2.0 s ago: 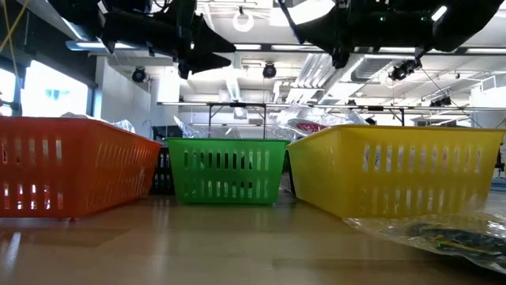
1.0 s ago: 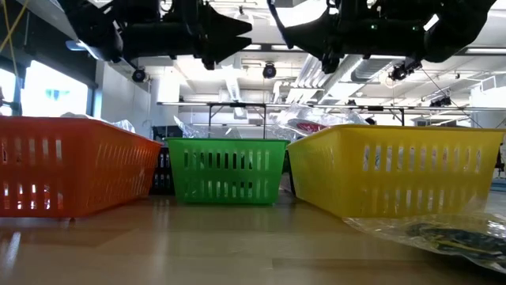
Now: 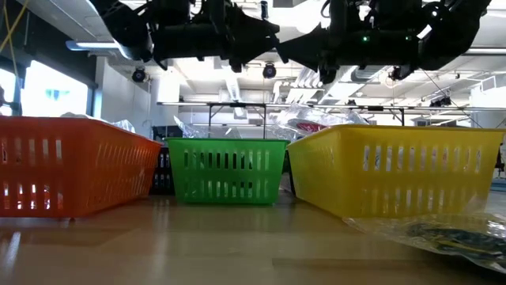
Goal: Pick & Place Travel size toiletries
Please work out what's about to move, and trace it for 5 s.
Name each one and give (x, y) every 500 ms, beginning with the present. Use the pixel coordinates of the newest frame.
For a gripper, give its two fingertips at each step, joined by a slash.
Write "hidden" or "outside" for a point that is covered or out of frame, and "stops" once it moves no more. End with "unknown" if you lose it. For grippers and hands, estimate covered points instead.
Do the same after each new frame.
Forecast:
dark razor: (272, 34) (272, 34) (272, 33) (272, 34) (271, 39) (250, 49) (206, 88) (167, 113) (164, 141) hidden hidden
robot's left gripper: (280, 42)/(280, 29) (280, 39)/(280, 33) (280, 38)/(280, 35) (280, 39)/(280, 37) (279, 44)/(279, 42) (257, 53)/(257, 50) (206, 97)/(207, 93) (163, 123)/(165, 120) (156, 149)/(158, 147) (154, 157)/(156, 155) (154, 158)/(160, 152)
robot's right gripper: (278, 48)/(278, 50) (278, 48)/(278, 49) (278, 48)/(278, 49) (278, 50)/(279, 56) (291, 35)/(293, 49) (312, 45)/(316, 55) (313, 48)/(317, 57) (314, 53)/(319, 61) (314, 57)/(320, 65) stops

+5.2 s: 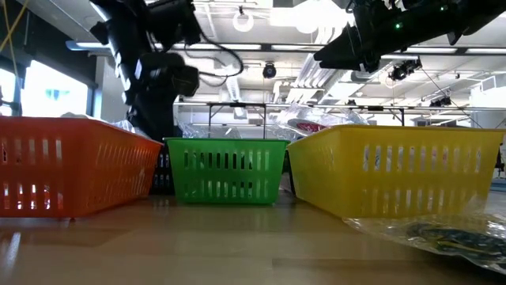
robot's left gripper: (167, 150)/(170, 145) (198, 107)/(198, 107) (221, 99)/(221, 99) (230, 94)/(230, 94) (191, 74)/(191, 74) (164, 104)/(164, 101) (107, 129)/(119, 129) (98, 136)/(114, 136) (100, 156)/(117, 156) (87, 173)/(106, 174) (96, 174)/(104, 174)
robot's right gripper: (315, 58)/(320, 65) (321, 70)/(325, 78) (334, 86)/(338, 97) (338, 72)/(340, 80) (337, 74)/(338, 77) (329, 61)/(330, 64) stops

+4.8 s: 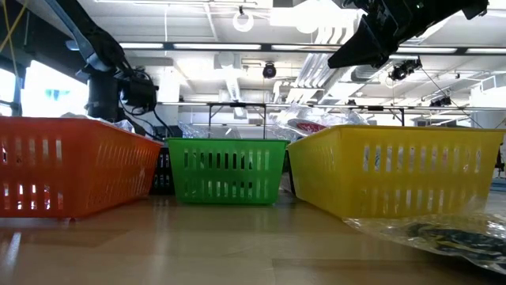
white plastic-wrapped packet: hidden hidden hidden (142, 78) (130, 74) (110, 67) (89, 60) (71, 114) (66, 118) (57, 116) (58, 116)
orange plastic basket: (75, 166) (75, 166) (75, 166) (75, 166) (75, 166) (75, 166) (75, 166) (70, 166) (69, 166) (62, 165) (59, 165)
robot's left gripper: (93, 174)/(107, 174) (99, 174)/(100, 174) (110, 162)/(110, 162) (133, 111)/(133, 110) (137, 68)/(137, 67) (110, 58)/(110, 56) (79, 81)/(80, 80) (41, 127)/(41, 126) (24, 140)/(25, 139) outside/(1, 129) (22, 98)/(30, 78)

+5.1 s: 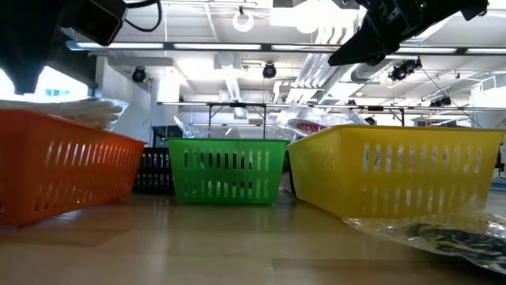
robot's left gripper: (23, 91)/(31, 71) (134, 75)/(141, 61) (205, 23)/(208, 11) (240, 55)/(245, 46) (271, 71)/(272, 70) (252, 55)/(252, 55) (246, 76)/(246, 76) (245, 82)/(245, 82) (231, 93)/(231, 93) (191, 61)/(191, 61) (176, 43)/(176, 43)
robot's right gripper: (331, 61)/(330, 63) (331, 61)/(330, 63) (332, 58)/(331, 61) (333, 59)/(332, 63) (348, 72)/(346, 76) (359, 64)/(358, 64) (378, 67)/(378, 67) (378, 71)/(378, 71) (378, 78)/(378, 78) (372, 81)/(372, 81) (363, 83)/(363, 83)

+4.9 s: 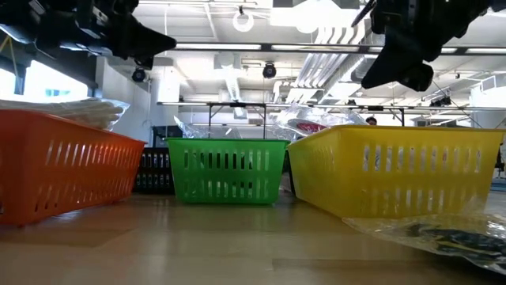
robot's left gripper: (176, 42)/(176, 42) (173, 54)/(173, 54) (170, 62)/(170, 62) (169, 64)/(169, 64) (169, 64)/(169, 64) (169, 64)/(169, 64) (169, 64)/(169, 64) (169, 64)/(169, 64) (169, 64)/(169, 64) (168, 67)/(168, 67) (167, 68)/(167, 68)
robot's right gripper: (364, 85)/(364, 85) (345, 70)/(345, 71) (449, 87)/(449, 88) outside outside outside outside outside outside outside outside

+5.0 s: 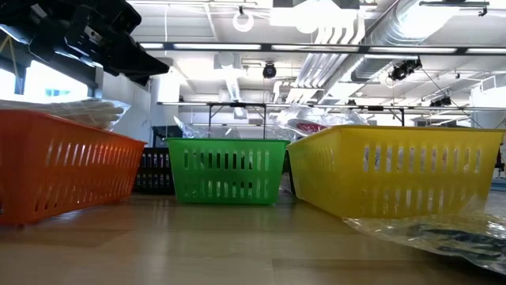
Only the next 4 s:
small green bottle: hidden hidden hidden hidden (492, 113) (407, 97) (312, 85) (303, 118) (301, 125)
robot's right gripper: outside outside outside outside outside (385, 94)/(398, 105) (293, 66)/(303, 77) (286, 107)/(297, 114) (291, 127)/(301, 132)

